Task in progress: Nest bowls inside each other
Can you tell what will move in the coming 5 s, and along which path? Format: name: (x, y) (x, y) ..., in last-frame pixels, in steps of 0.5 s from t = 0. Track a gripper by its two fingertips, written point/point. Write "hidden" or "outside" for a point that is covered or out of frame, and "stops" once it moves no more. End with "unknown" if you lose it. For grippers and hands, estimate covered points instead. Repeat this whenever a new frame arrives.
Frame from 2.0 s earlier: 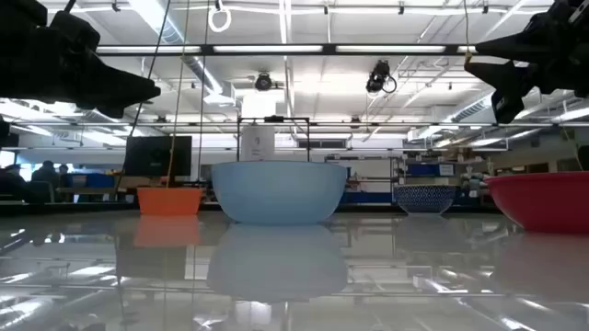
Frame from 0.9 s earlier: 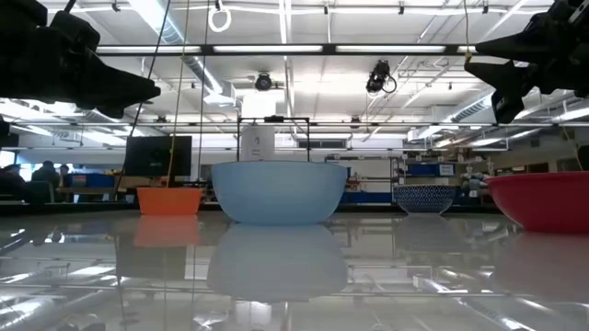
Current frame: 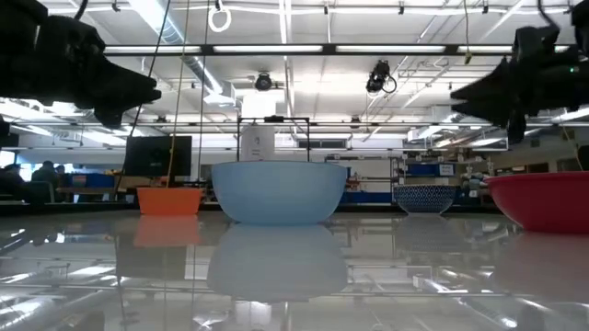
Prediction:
robot's left gripper: (159, 96)/(154, 87) (165, 110)/(165, 104) (169, 120)/(170, 114) (169, 120)/(172, 114) (165, 134)/(168, 129) (162, 139)/(166, 135) (161, 141)/(166, 136) (160, 149)/(165, 145) stops
robot's right gripper: (450, 102)/(451, 113) (433, 113)/(434, 125) (418, 135)/(423, 145) (387, 147)/(394, 153) (348, 141)/(355, 146) (297, 126)/(305, 131) (224, 139)/(234, 144) (199, 174)/(212, 179) (193, 180)/(217, 189) (193, 183)/(210, 191) (192, 183)/(206, 191)

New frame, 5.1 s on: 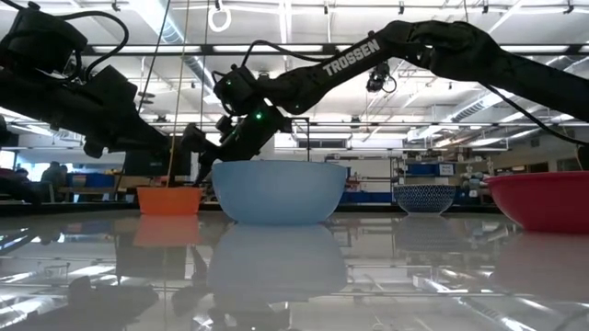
small orange bowl: (169, 200) (169, 198) (174, 189) (181, 185) (182, 188) (184, 196) (186, 199) (202, 192) (219, 184) (236, 180) (259, 188)
robot's left gripper: (160, 147)/(166, 143) (159, 149)/(165, 144) (159, 150)/(165, 145) (159, 150)/(165, 146) (159, 151)/(164, 147) (153, 173)/(160, 171) (161, 160)/(167, 157) (169, 148)/(175, 144) (169, 148)/(175, 143) (167, 151)/(173, 147) (164, 156)/(170, 152)
robot's right gripper: (193, 183)/(208, 191) (192, 189)/(202, 194) (203, 201)/(205, 202) (199, 212)/(199, 212) (198, 204)/(207, 206) (184, 184)/(198, 185) (172, 180)/(182, 176) (189, 200)/(196, 197) (193, 196)/(193, 195) (230, 154)/(230, 154) (277, 102)/(277, 102)

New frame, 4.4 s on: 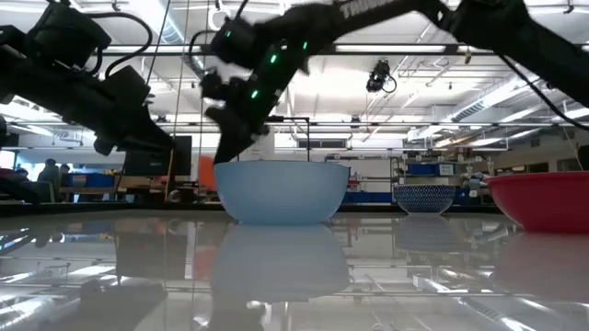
large light blue bowl: (282, 191) (286, 192) (291, 193) stops
small orange bowl: (232, 178) (254, 187) (277, 195) (294, 201) (294, 201) (294, 201) (294, 201) (294, 201) (294, 201) hidden hidden
navy and white patterned bowl: (424, 199) (424, 199) (424, 199) (424, 199) (424, 199) (424, 199) (416, 188) (364, 146) (296, 148) (294, 177) (294, 176)
robot's right gripper: (218, 165)/(218, 165) (270, 107)/(270, 107) (297, 167)/(297, 167) (305, 124)/(306, 125) (401, 153)/(405, 152) (410, 187)/(415, 185) (415, 190)/(415, 190) (353, 127)/(354, 127) (296, 153)/(296, 152) (297, 173)/(298, 173) (324, 135)/(328, 134)

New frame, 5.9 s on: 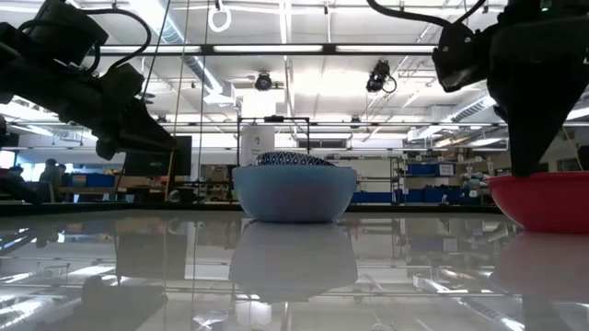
red bowl: (559, 201) (431, 159) (310, 126) (302, 158) (300, 165) stops
robot's left gripper: (170, 148)/(174, 142) (171, 148)/(174, 141) (171, 148)/(174, 141) (170, 149)/(174, 142) (169, 150)/(172, 144) (180, 116)/(181, 110) (177, 73)/(177, 66) (168, 80)/(166, 72) (161, 84)/(159, 77) (162, 97)/(160, 90) (163, 101)/(161, 96)
robot's right gripper: (522, 180)/(523, 181) (498, 178)/(498, 178) (309, 101)/(310, 101) (304, 146)/(308, 147) (356, 89)/(364, 92) (392, 74)/(394, 84) (420, 53)/(420, 64) (445, 75)/(441, 87) (457, 73)/(452, 85) (456, 88)/(452, 100) (456, 88)/(452, 100)

